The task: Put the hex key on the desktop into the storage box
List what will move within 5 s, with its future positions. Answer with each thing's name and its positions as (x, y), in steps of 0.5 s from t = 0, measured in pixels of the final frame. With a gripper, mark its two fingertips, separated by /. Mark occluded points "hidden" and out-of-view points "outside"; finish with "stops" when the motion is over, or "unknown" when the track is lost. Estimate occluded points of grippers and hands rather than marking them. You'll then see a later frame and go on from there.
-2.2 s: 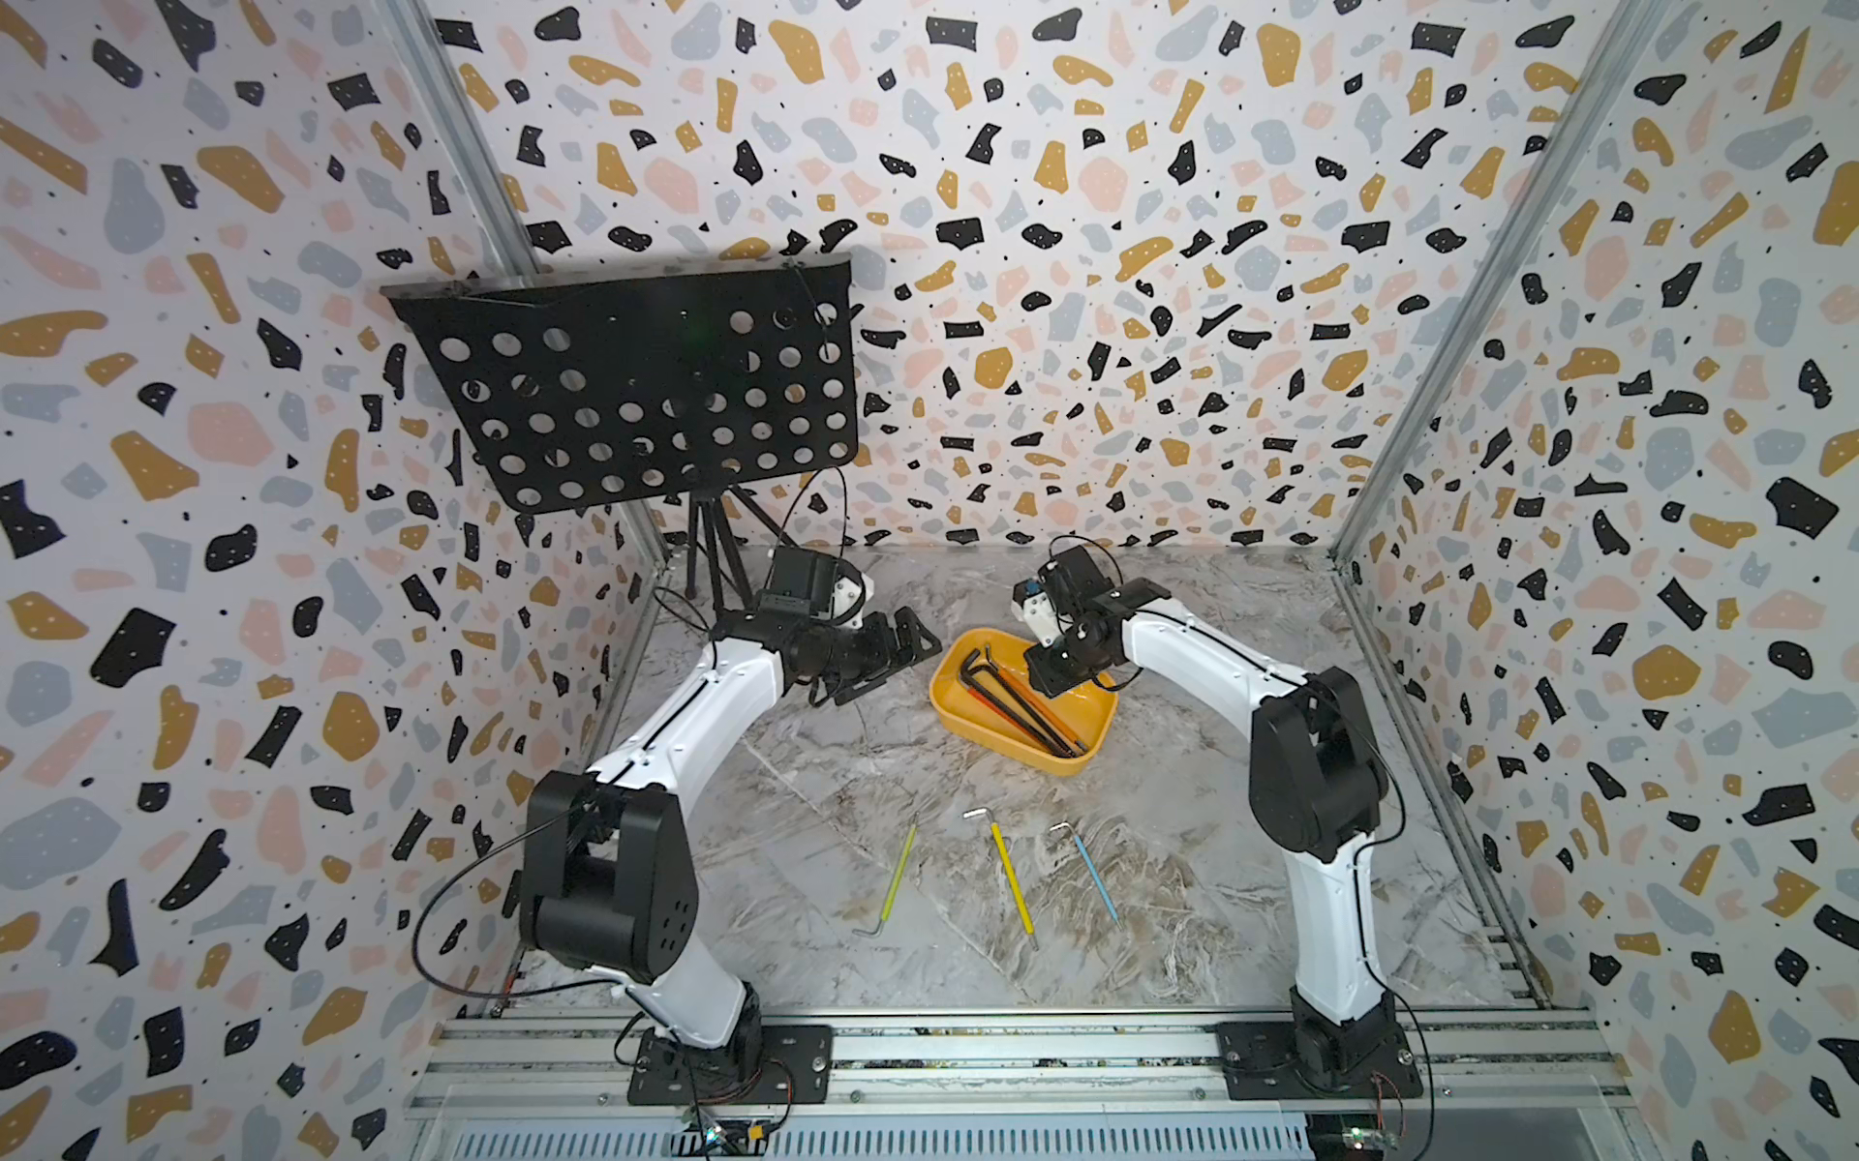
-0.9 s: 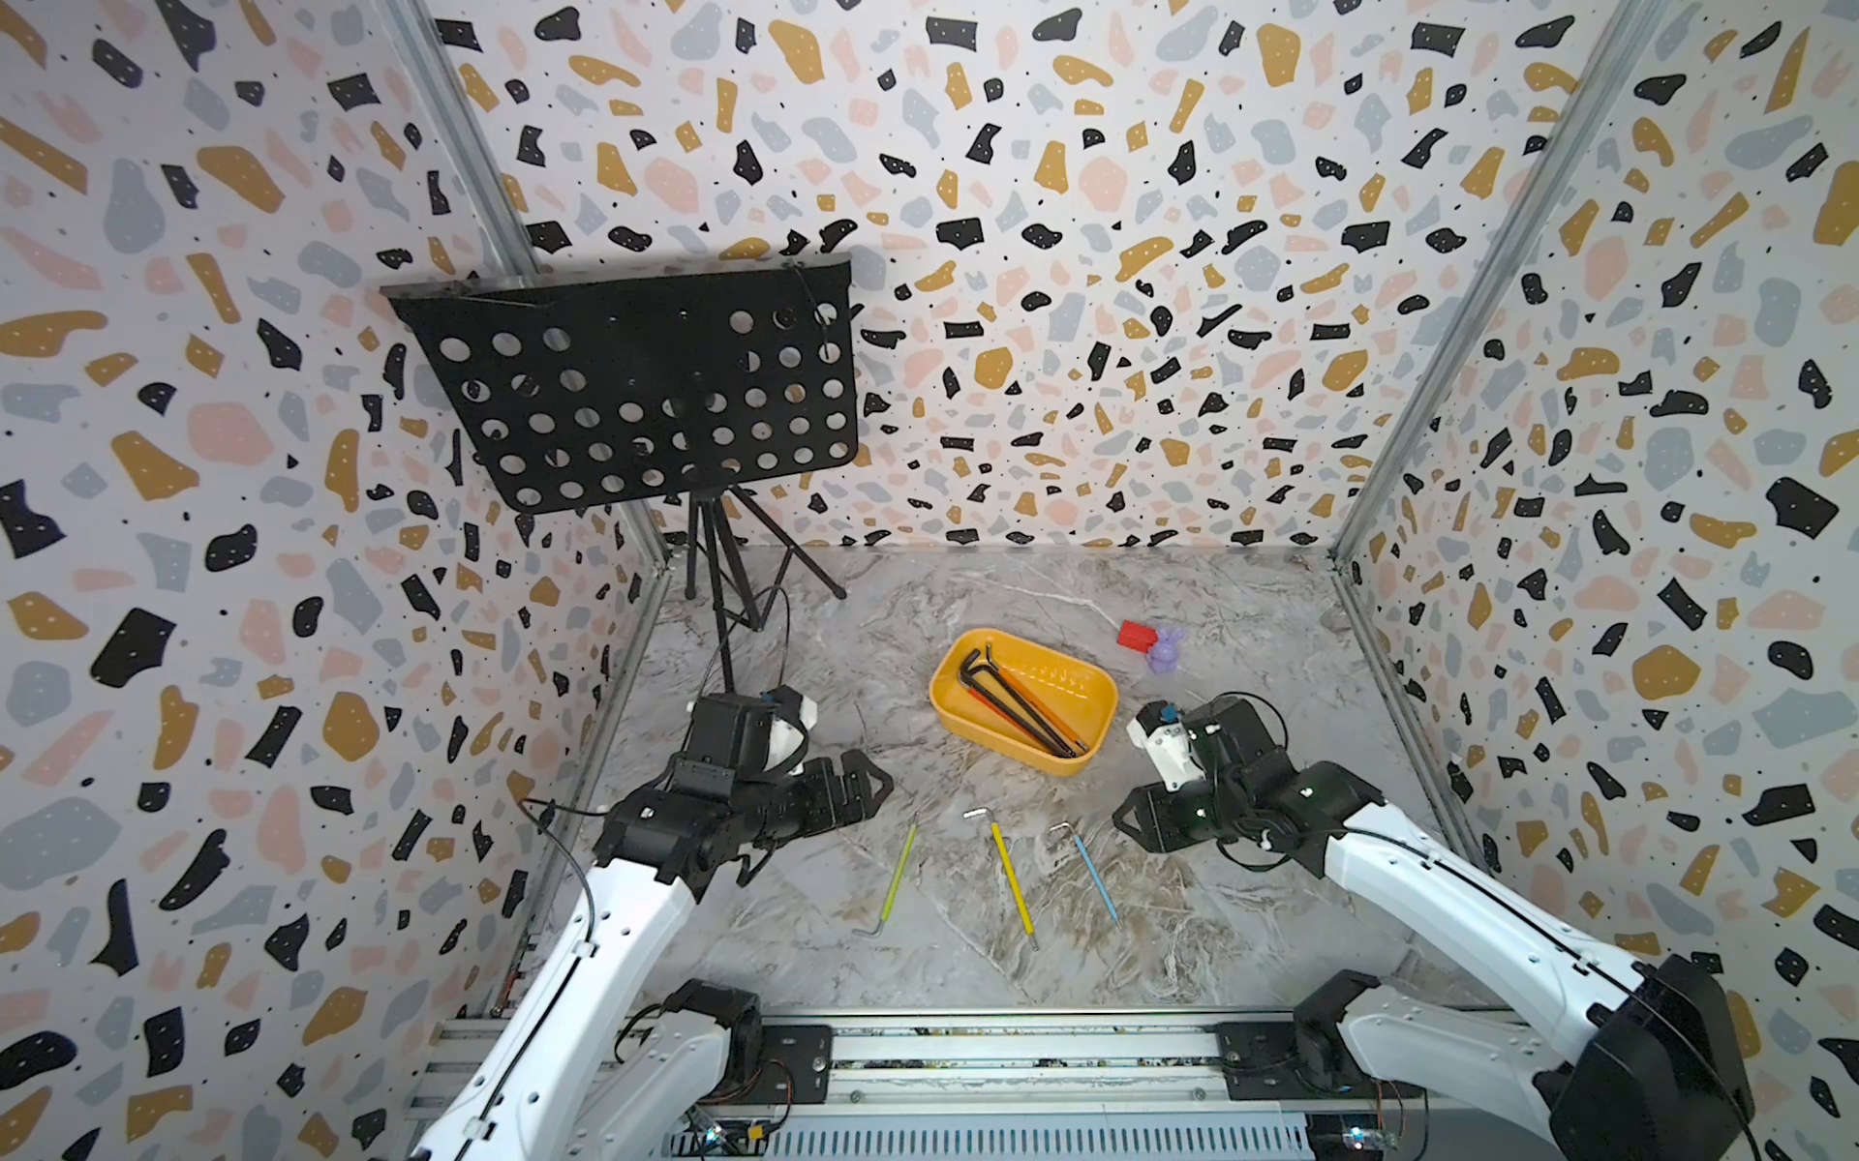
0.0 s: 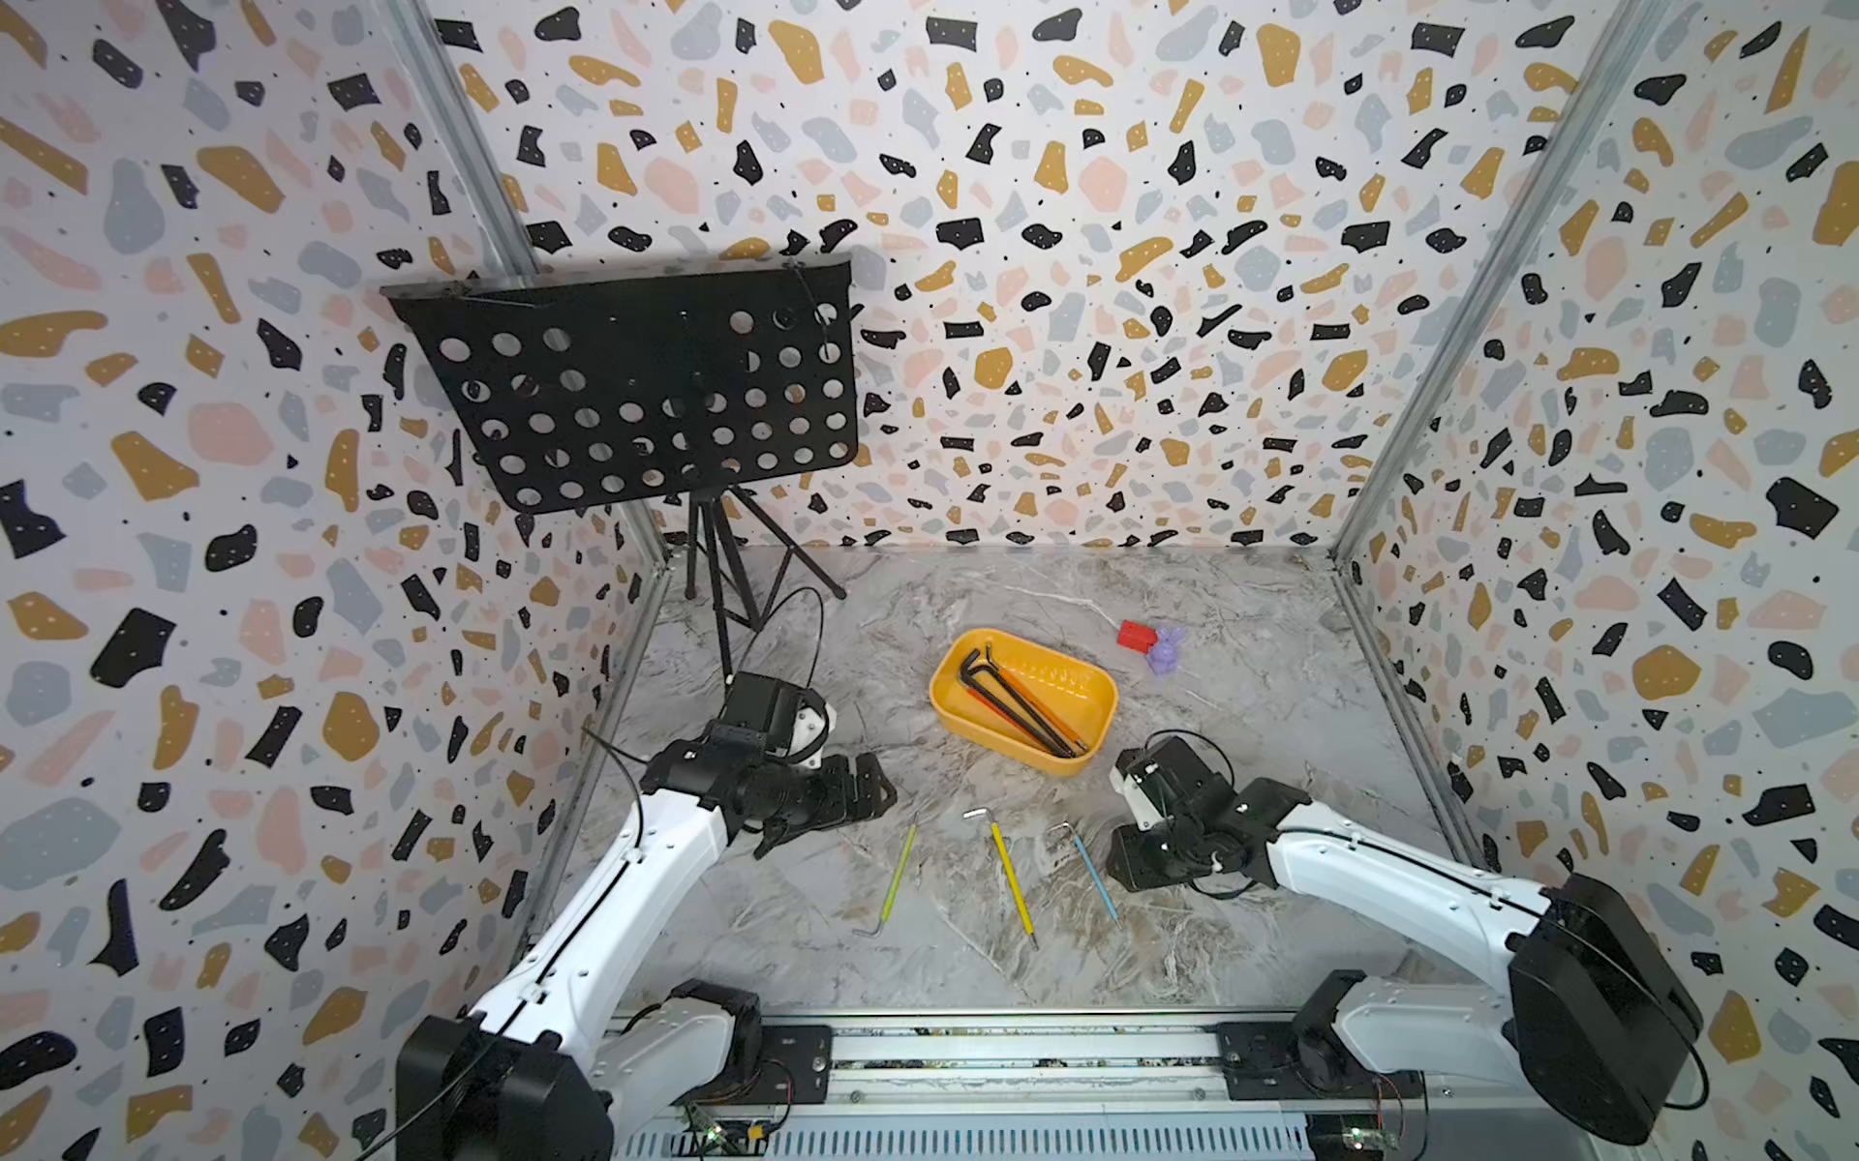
blue hex key: (1092, 874) (1092, 874) (1092, 874) (1092, 874) (1092, 874) (1097, 868) (1114, 829) (1080, 746) (1035, 700) (1015, 702) (1012, 703)
left gripper: (895, 798)/(880, 769) (895, 798)/(880, 769) (895, 798)/(880, 769) (895, 798)/(880, 769) (895, 798)/(880, 769) (897, 798)/(880, 769) (914, 754)/(887, 725) (933, 664)/(904, 635) stops
right gripper: (1118, 882)/(1107, 862) (1108, 888)/(1098, 866) (1091, 888)/(1088, 863) (1083, 885)/(1095, 868) (1083, 880)/(1095, 870) (1089, 877)/(1100, 868) (1105, 849)/(1120, 840) (1077, 760)/(1087, 752) (1032, 700)/(1041, 691) stops

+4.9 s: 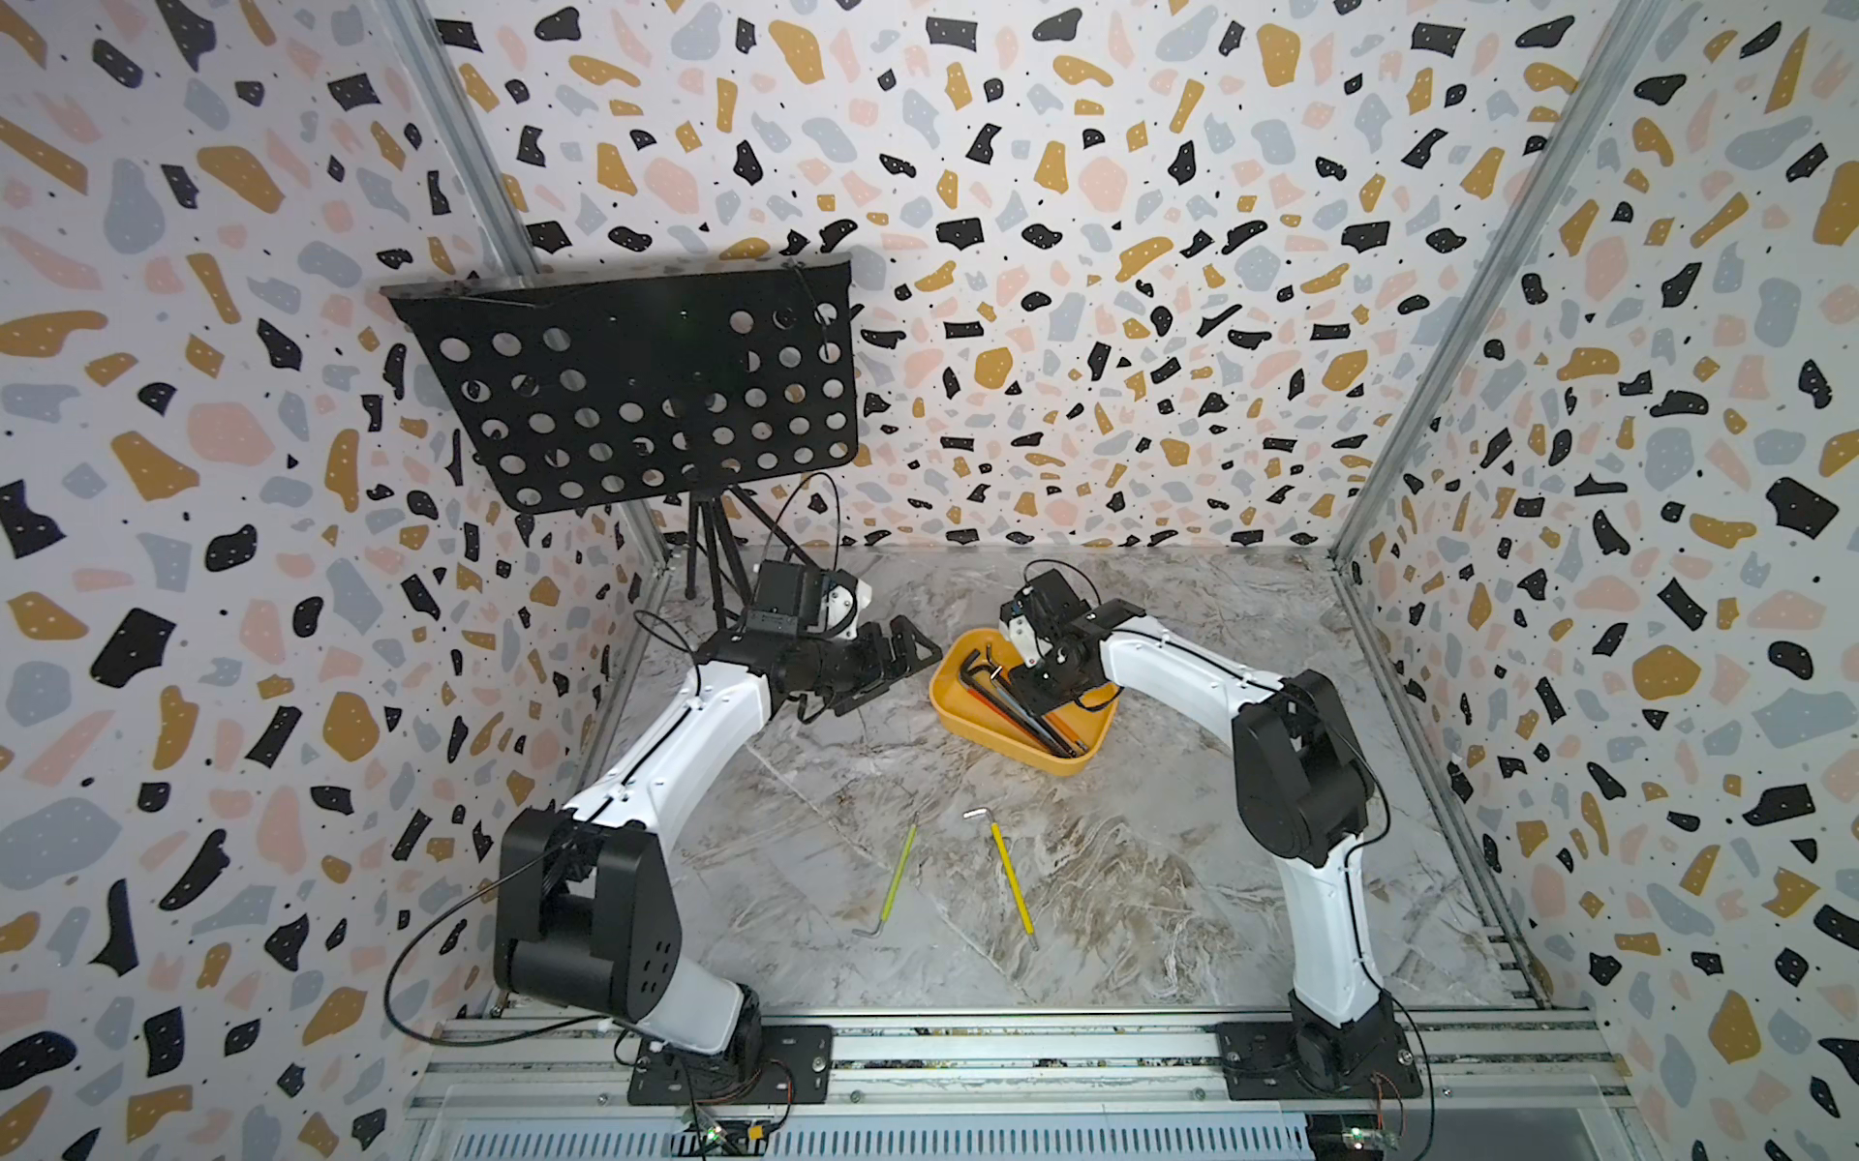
yellow hex key: (1005, 871) (1005, 871) (1005, 871) (1005, 871) (1005, 871) (1005, 871) (1005, 871) (1005, 871) (1005, 871) (1011, 862) (1026, 833)
left gripper: (941, 653)/(912, 624) (922, 672)/(896, 643) (887, 746)/(863, 722) (873, 776)/(855, 750) (878, 782)/(861, 754) (882, 782)/(865, 755) (885, 781)/(868, 755) stops
right gripper: (1017, 702)/(1028, 691) (1063, 706)/(1054, 685) (1081, 797)/(1070, 777) (1062, 860)/(1047, 839) (1040, 880)/(1028, 855) (1013, 898)/(1020, 874) (1003, 903)/(1019, 884) (1002, 898)/(1017, 887) (1004, 895)/(1017, 888) (1016, 892)/(1027, 886) (1038, 878)/(1050, 872)

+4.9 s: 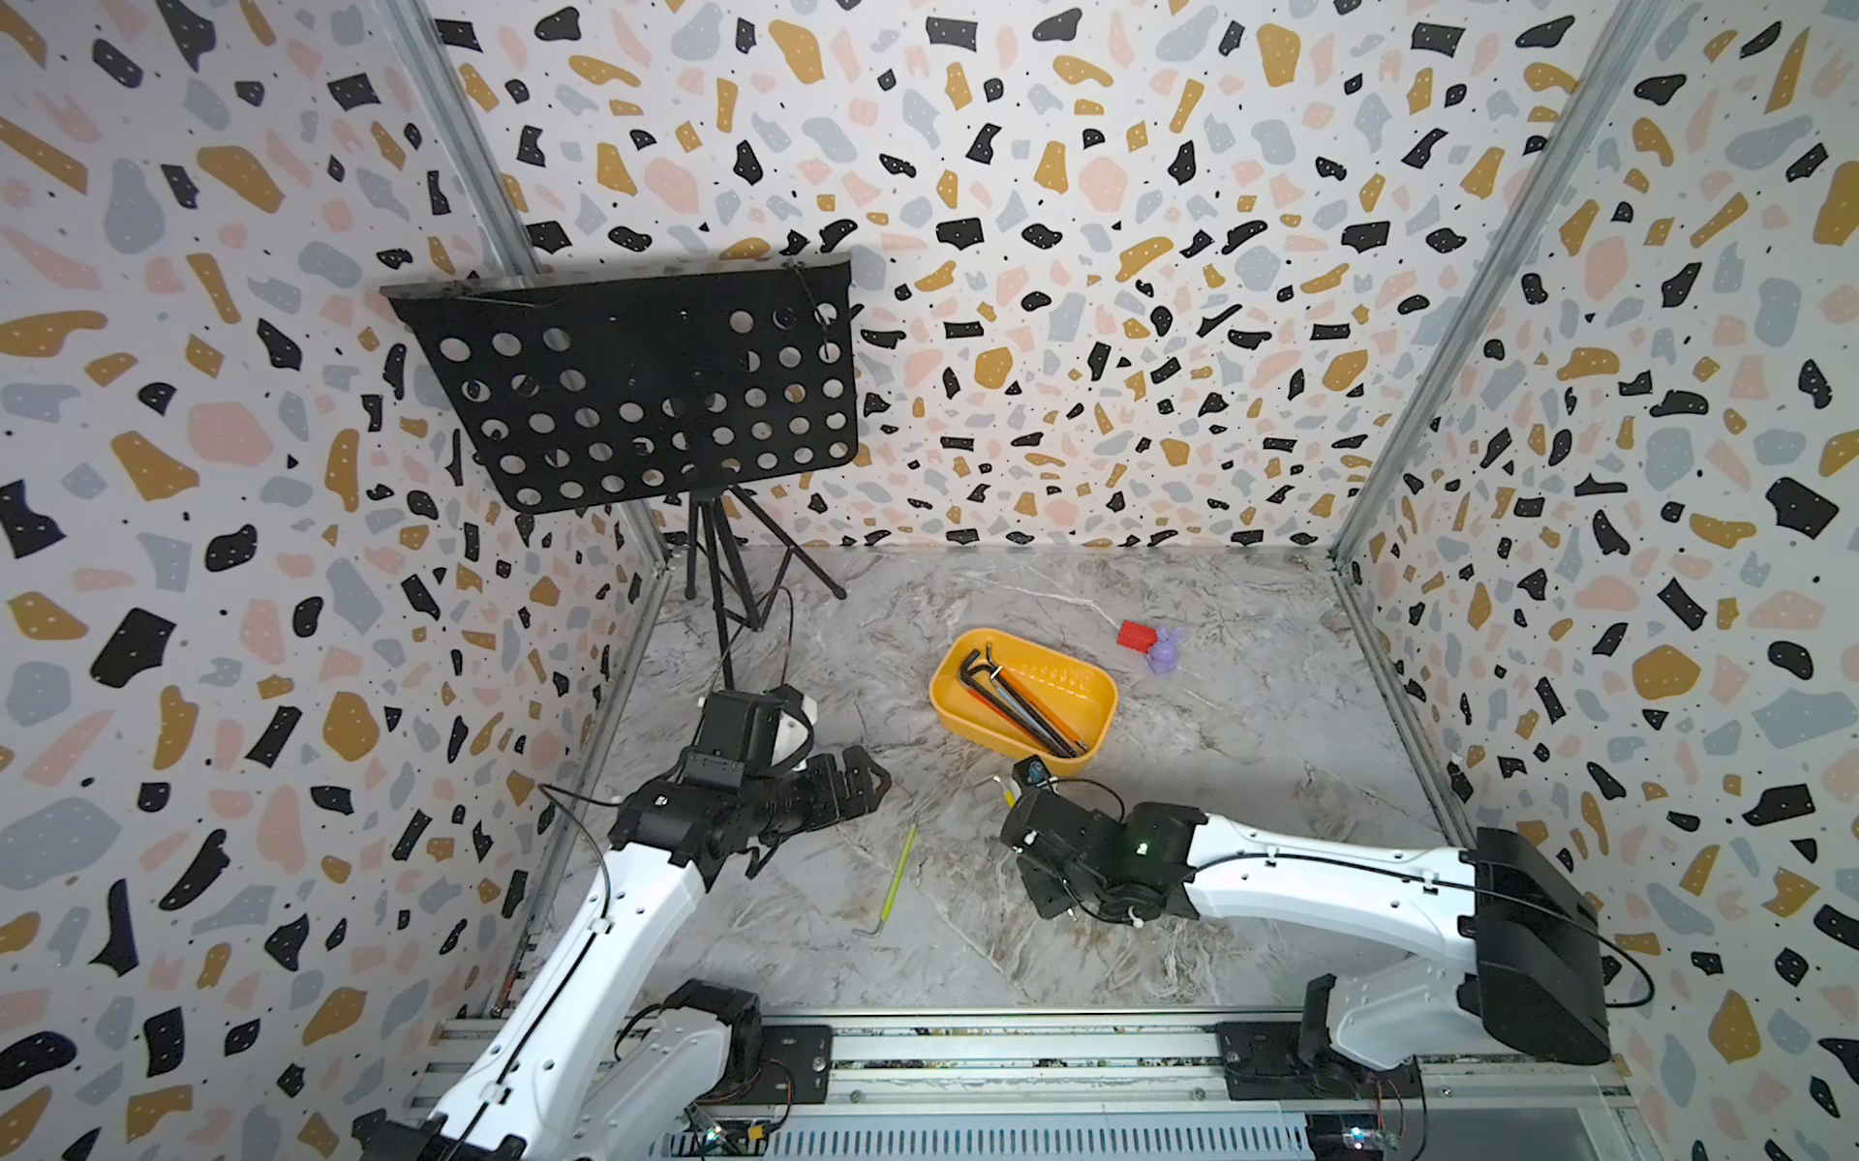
yellow hex key: (1022, 839) (1049, 795) (1069, 755) (1043, 720) (1028, 702) stops
left gripper: (892, 781)/(871, 755) (906, 708)/(883, 682) (927, 659)/(903, 633) (927, 659)/(903, 633) (918, 659)/(895, 633) (912, 659)/(889, 633) (912, 659)/(889, 633) (906, 661)/(885, 635) (880, 665)/(865, 636) (845, 665)/(834, 633) (834, 668)/(822, 636)
right gripper: (1034, 882)/(1046, 877) (1063, 848)/(1075, 842) (1086, 810)/(1098, 804) (1057, 763)/(1069, 758) (1040, 723)/(1051, 714) (1031, 708)/(1043, 700) (1028, 711)/(1046, 697) (1047, 719)/(1046, 699) (1017, 788)/(1005, 765) (932, 868)/(921, 842) (895, 868)/(909, 856)

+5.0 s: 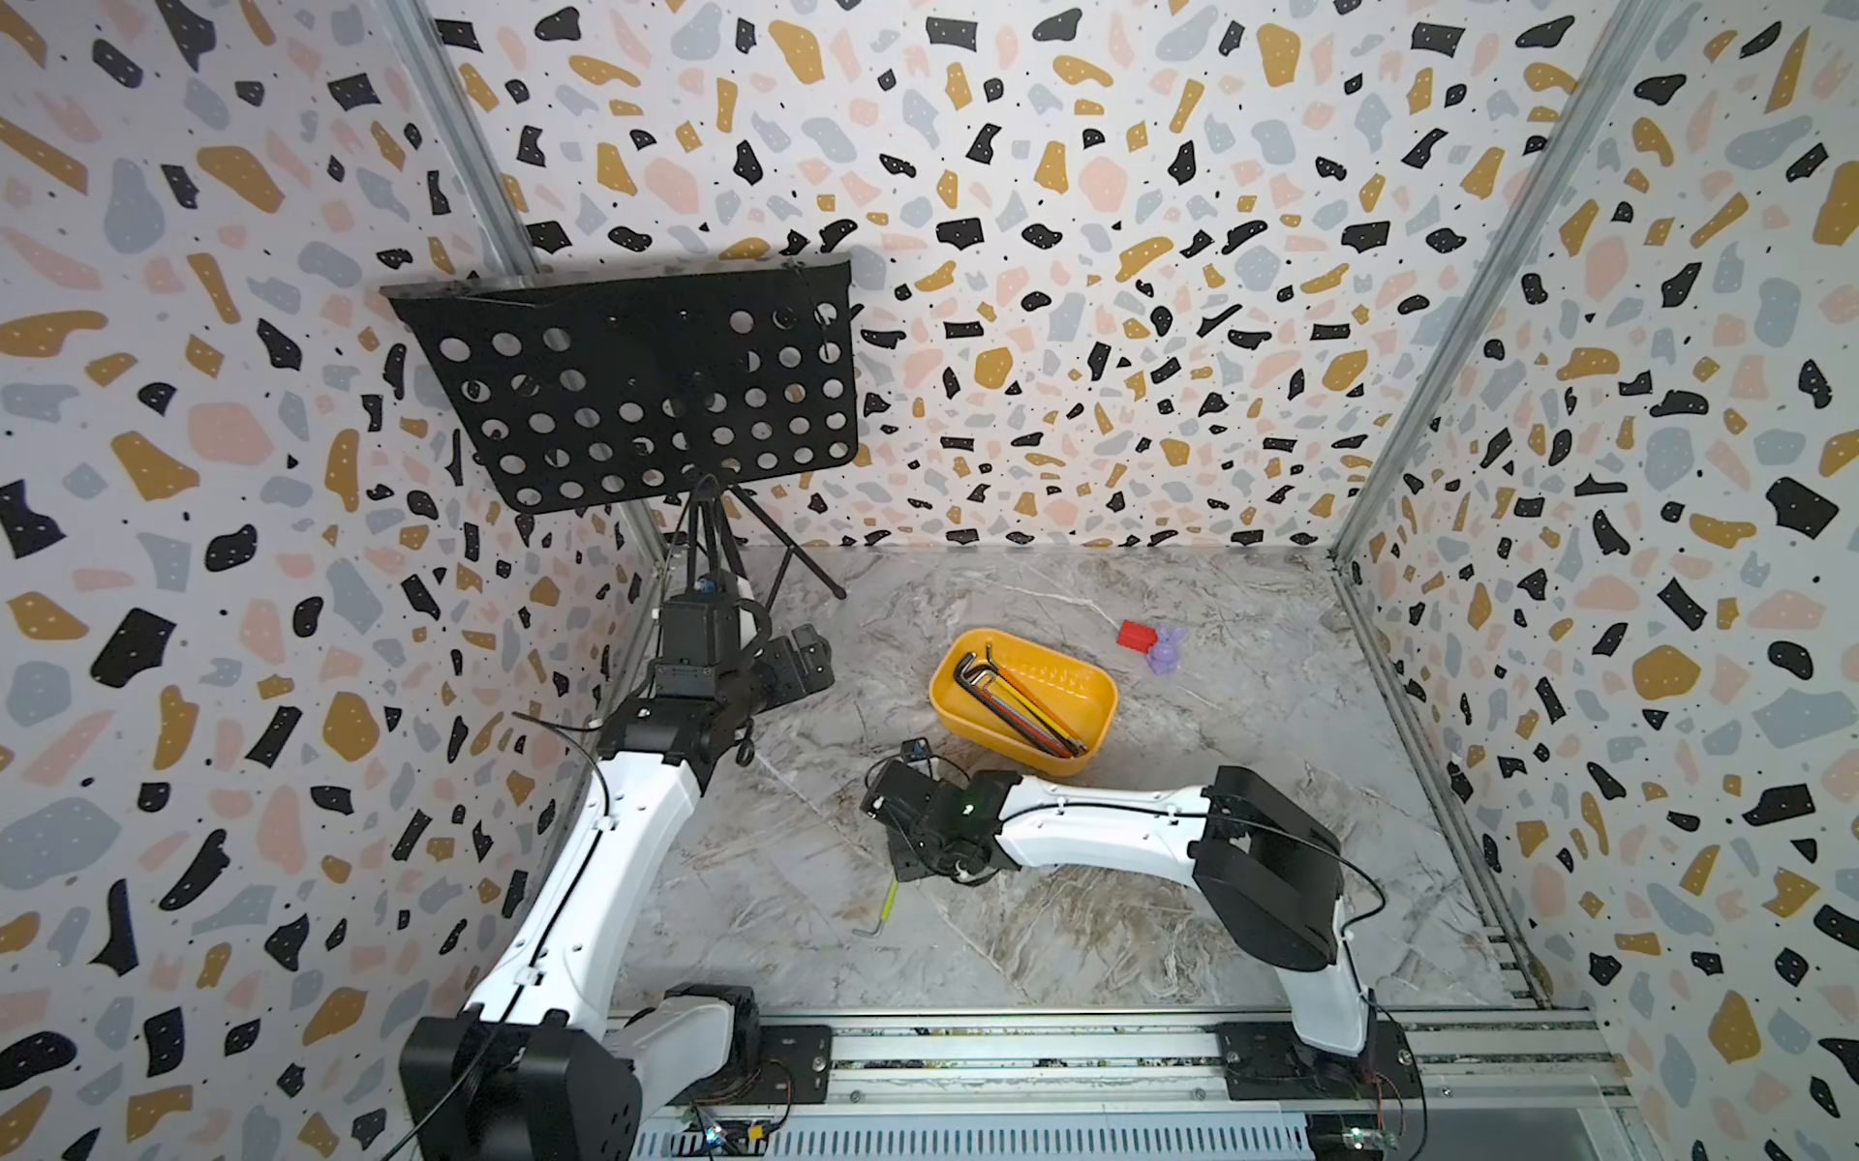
green hex key: (895, 879) (895, 879) (942, 875) (990, 872) (1001, 869) (1002, 868) (1004, 873) (1009, 875) (1030, 854) (1049, 812) (1064, 757)
left gripper: (834, 668)/(822, 636) (828, 668)/(819, 636) (829, 668)/(820, 636) (831, 668)/(822, 636) (832, 668)/(824, 637) (834, 668)/(825, 639) (834, 668)/(825, 639) (834, 668)/(825, 639) (845, 666)/(835, 637) (866, 663)/(851, 635) (887, 660)/(864, 633)
right gripper: (895, 868)/(909, 856) (889, 868)/(903, 862) (947, 853)/(961, 849) (1005, 839)/(1020, 836) (1002, 862)/(1021, 858) (990, 882)/(1014, 877) (994, 879)/(1012, 875) (1000, 875)/(1013, 872) (1024, 862)/(1035, 857) (1043, 822)/(1055, 816) (1058, 765)/(1070, 759)

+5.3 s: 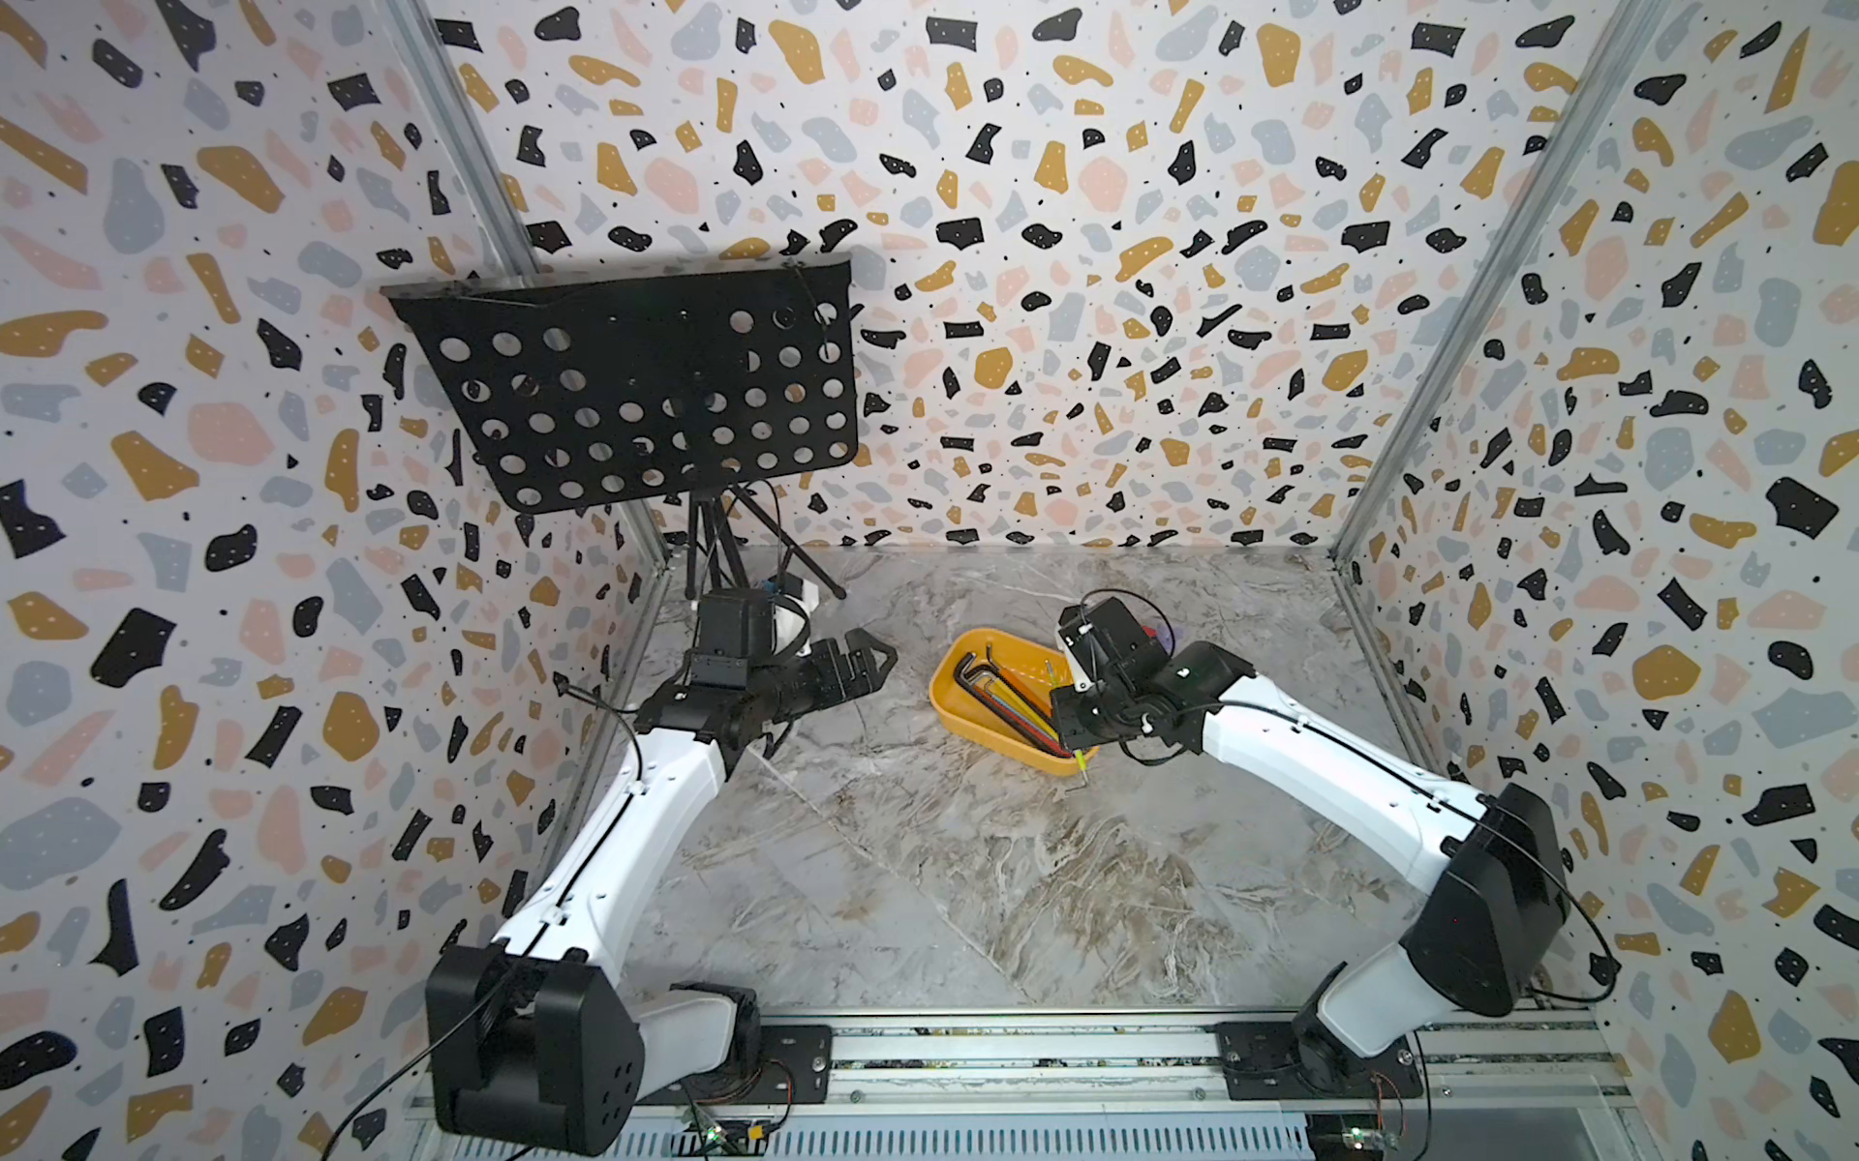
green hex key: (1072, 729) (1057, 715) (1044, 710) stops
left gripper: (898, 659)/(871, 633) (900, 664)/(875, 638) (910, 669)/(885, 643) (912, 671)/(889, 647) (902, 680)/(883, 652) (870, 709)/(861, 675) (839, 750)/(791, 723) (827, 744)/(706, 750) (834, 740)/(721, 746) stops
right gripper: (1066, 734)/(1078, 729) (1048, 707)/(1059, 701) (1031, 700)/(1044, 693) (1024, 695)/(1040, 686) (1045, 699)/(1053, 681) (1114, 749)/(1098, 706) (1162, 788)/(1193, 745) (1174, 763)/(1294, 737) (1190, 755)/(1317, 736) (1198, 743)/(1320, 731) (1207, 731)/(1324, 727)

